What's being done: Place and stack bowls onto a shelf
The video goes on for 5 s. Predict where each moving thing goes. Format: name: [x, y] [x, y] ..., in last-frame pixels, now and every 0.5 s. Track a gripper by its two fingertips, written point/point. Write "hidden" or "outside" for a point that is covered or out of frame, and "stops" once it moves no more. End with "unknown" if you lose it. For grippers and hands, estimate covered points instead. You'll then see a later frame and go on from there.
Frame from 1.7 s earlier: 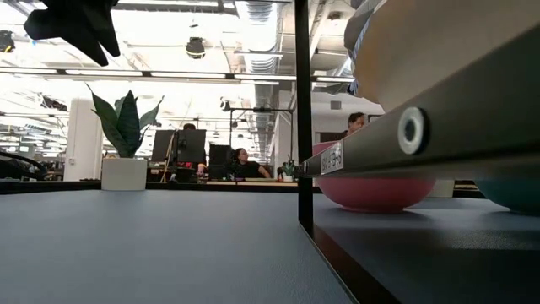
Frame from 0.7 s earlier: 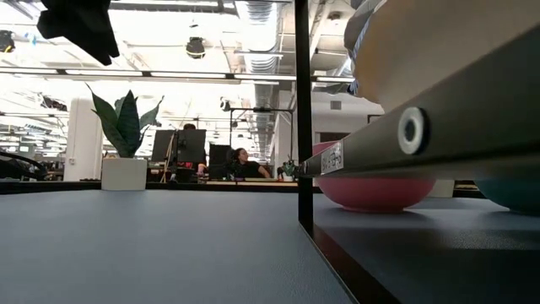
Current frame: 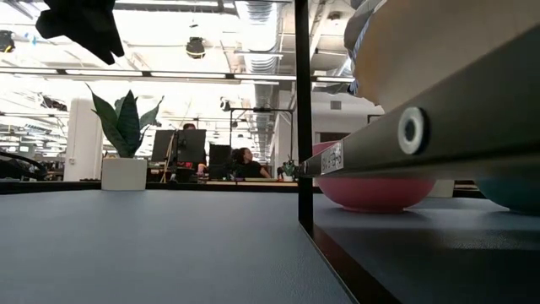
red bowl: hidden hidden hidden hidden hidden hidden [379, 139] [380, 118] [391, 103] hidden hidden
robot's right gripper: [412, 165]/[407, 163] [410, 170]/[405, 168] [409, 171]/[407, 171] [409, 164]/[408, 164] [409, 160]/[405, 160] [407, 160]/[407, 160] [399, 150]/[399, 150] [392, 128]/[391, 128] [505, 30]/[504, 32] outside outside

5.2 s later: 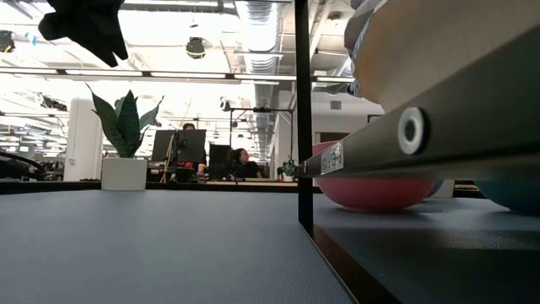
pink bowl: [375, 176] [375, 176] [375, 176] [375, 176] [375, 176] [375, 176] [375, 176] [375, 176] [380, 174] [384, 165] [381, 88]
robot's right gripper: outside outside outside [429, 75]/[432, 83] [398, 98]/[402, 108] [405, 135]/[411, 142] [402, 154]/[409, 162] [397, 164]/[405, 171] [392, 173]/[396, 176] [392, 174]/[393, 174] [378, 123]/[378, 123]

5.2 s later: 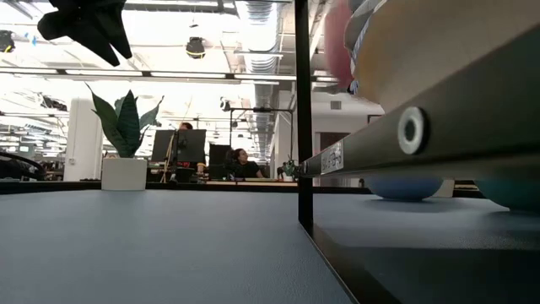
blue bowl: [403, 177] [403, 177] [403, 177] [403, 177] [403, 177] [403, 177] [403, 177] [403, 177] [403, 177] [401, 174] [385, 155]
robot's right gripper: [393, 83]/[393, 84] outside outside outside outside outside [483, 30]/[490, 41] [380, 103]/[382, 106] [384, 168]/[387, 169] [382, 177]/[383, 177] [370, 131]/[371, 131]

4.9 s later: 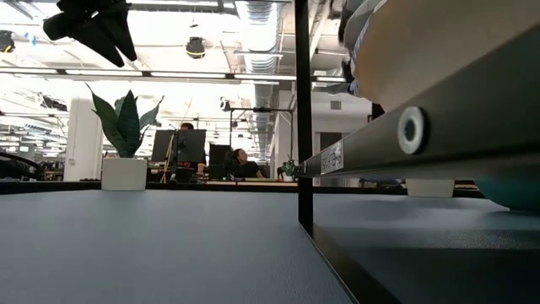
robot's left gripper: [126, 64]/[135, 59] [126, 64]/[135, 59] [126, 64]/[136, 59] [126, 64]/[136, 59] [128, 73]/[138, 70] [128, 75]/[138, 72] stops
robot's right gripper: [371, 145]/[371, 146] outside/[457, 1] outside outside outside outside outside outside outside outside outside

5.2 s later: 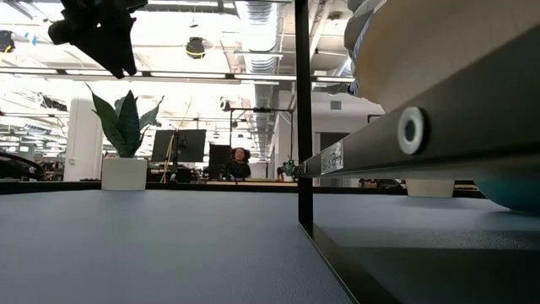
robot's right gripper: outside outside outside outside outside outside [536, 44]/[537, 54] [521, 145]/[524, 150] [528, 186]/[531, 186] [507, 132]/[515, 143] [515, 183]/[518, 184]

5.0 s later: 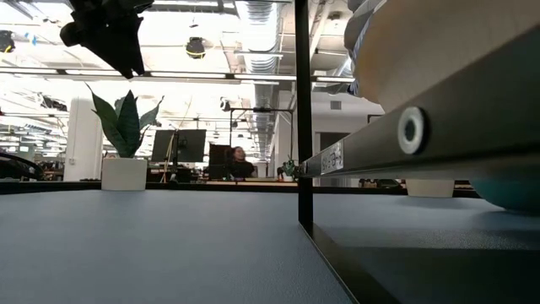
robot's right gripper: [515, 183]/[518, 184] [481, 143]/[481, 143] outside outside stops

